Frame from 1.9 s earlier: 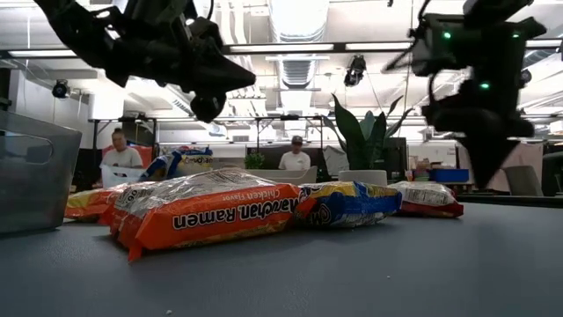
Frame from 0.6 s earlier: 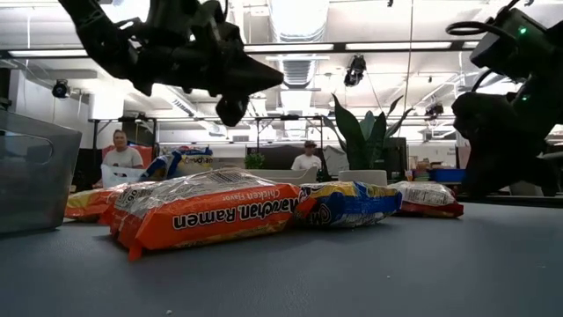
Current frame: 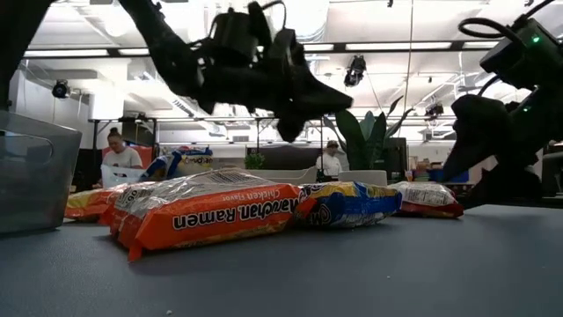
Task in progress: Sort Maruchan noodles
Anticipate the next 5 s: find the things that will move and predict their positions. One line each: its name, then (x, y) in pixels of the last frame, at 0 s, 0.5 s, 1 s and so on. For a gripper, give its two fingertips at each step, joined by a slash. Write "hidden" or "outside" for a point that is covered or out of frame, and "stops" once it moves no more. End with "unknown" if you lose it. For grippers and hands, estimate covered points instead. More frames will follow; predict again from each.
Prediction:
red ramen packet: (424, 199) (424, 199) (424, 199) (424, 199) (422, 199) (411, 196) (399, 192) (398, 189) (391, 177) (377, 153) (362, 128)
robot's left gripper: (351, 100)/(351, 100) (376, 156)/(376, 156) (387, 173)/(387, 173) (381, 193)/(381, 193) (372, 210)/(372, 210) (366, 218)/(366, 218) (361, 227)/(361, 227) (362, 226)/(362, 226) (366, 221)/(366, 221) (369, 198)/(369, 198) (320, 54)/(320, 54)
robot's right gripper: (442, 180)/(461, 205) (426, 170)/(445, 200) (429, 179)/(451, 209) (427, 172)/(451, 204) (428, 183)/(455, 206) (403, 183)/(427, 208) (380, 178)/(396, 205) (382, 182)/(392, 199) (384, 185)/(391, 197) (384, 184)/(390, 192) (371, 128)/(374, 138)

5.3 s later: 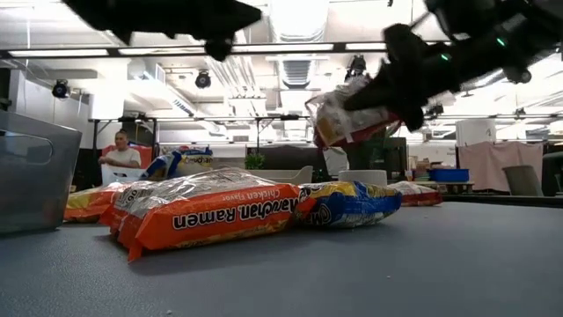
red ramen packet: (354, 114) (309, 73) (268, 99) (272, 143) (275, 164) (276, 173) stops
robot's left gripper: (261, 13)/(261, 13) outside outside outside outside outside outside outside (204, 9)/(204, 9) (217, 60)/(217, 60) (232, 63)/(232, 63)
robot's right gripper: (345, 108)/(349, 115) (307, 76)/(312, 77) (274, 108)/(276, 103) (280, 151)/(281, 144) (286, 161)/(286, 152) (281, 143)/(284, 131) (279, 157)/(279, 156) (277, 159)/(278, 159) (288, 117)/(288, 117) (333, 136)/(333, 136) (360, 155)/(360, 155)

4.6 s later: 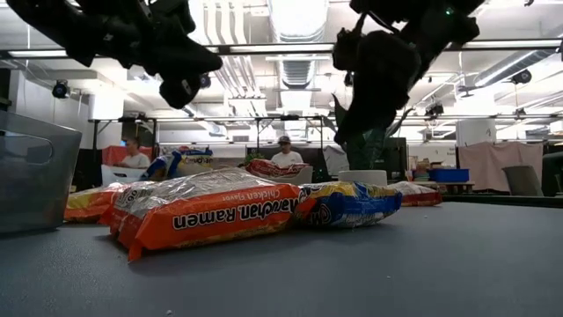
robot's left gripper: (221, 63)/(221, 63) (232, 64)/(232, 64) (230, 69)/(230, 69) (229, 112)/(228, 105) (238, 180)/(235, 184) (237, 201)/(236, 207) (240, 191)/(240, 191) (210, 153)/(210, 153) (191, 186)/(191, 186) (215, 208)/(215, 208) (209, 188)/(209, 188)
robot's right gripper: (337, 140)/(337, 140) (378, 160)/(378, 160) (383, 148)/(383, 148) (366, 149)/(366, 149) (370, 164)/(371, 164) (364, 164)/(364, 164) (319, 135)/(319, 135) (283, 161)/(290, 162) (248, 164)/(261, 177) (258, 173)/(272, 186) (257, 172)/(272, 185)

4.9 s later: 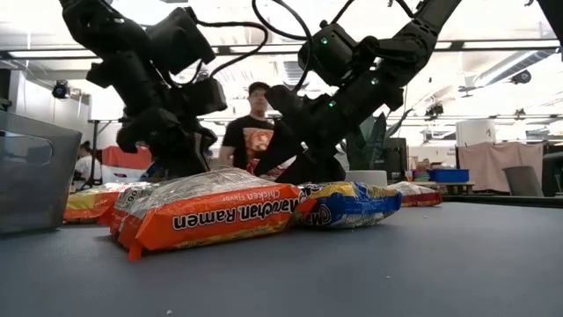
yellow and orange ramen packet: hidden hidden hidden hidden hidden (220, 191) (217, 184) (211, 173) (208, 171) (209, 171) (226, 133)
orange ramen packet: (100, 203) (100, 203) (99, 202) (96, 202) (92, 202) stops
robot's left gripper: (216, 192)/(216, 192) (199, 190)/(199, 190) (194, 210)/(194, 210) (192, 216)/(192, 216) (193, 216)/(193, 216) (196, 208)/(196, 208) (211, 125)/(211, 125) (201, 123)/(201, 113) (196, 160)/(196, 150) (208, 174)/(208, 168) (214, 160)/(214, 156)
robot's right gripper: (258, 172)/(272, 185) (254, 184)/(269, 197) (246, 172)/(260, 187) (238, 165)/(252, 181) (212, 179)/(224, 193) (217, 179)/(223, 186) (221, 167)/(222, 168) (216, 160)/(216, 161) (214, 158)/(215, 159) (215, 159)/(215, 159) (226, 131)/(233, 136)

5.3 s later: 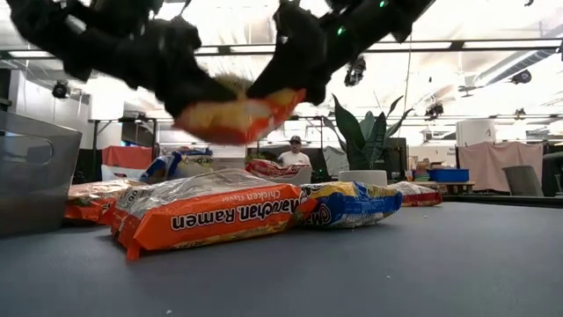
yellow and orange ramen packet: (236, 110) (132, 61) hidden hidden hidden (1, 99) hidden hidden hidden hidden hidden
robot's left gripper: (236, 101)/(234, 94) (165, 41)/(158, 29) outside outside outside outside outside outside outside outside outside
robot's right gripper: (253, 104)/(262, 113) (300, 104)/(305, 114) (299, 100)/(303, 109) (302, 89)/(306, 96) (304, 89)/(307, 94) (300, 75)/(306, 82) stops

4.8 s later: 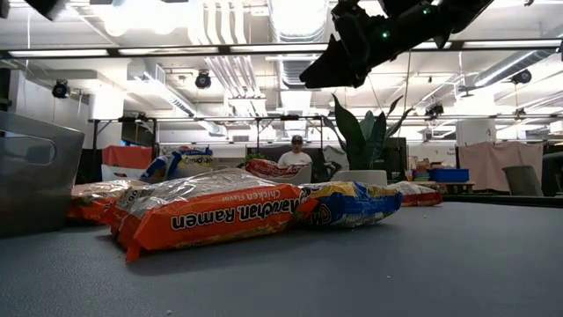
translucent gray plastic bin: (36, 174) (36, 174) (36, 174) (36, 174) (36, 174) (36, 174) (36, 174) (36, 174) (26, 175) (11, 176) (11, 176)
robot's left gripper: outside outside outside outside outside outside outside outside outside outside (106, 72)/(106, 72)

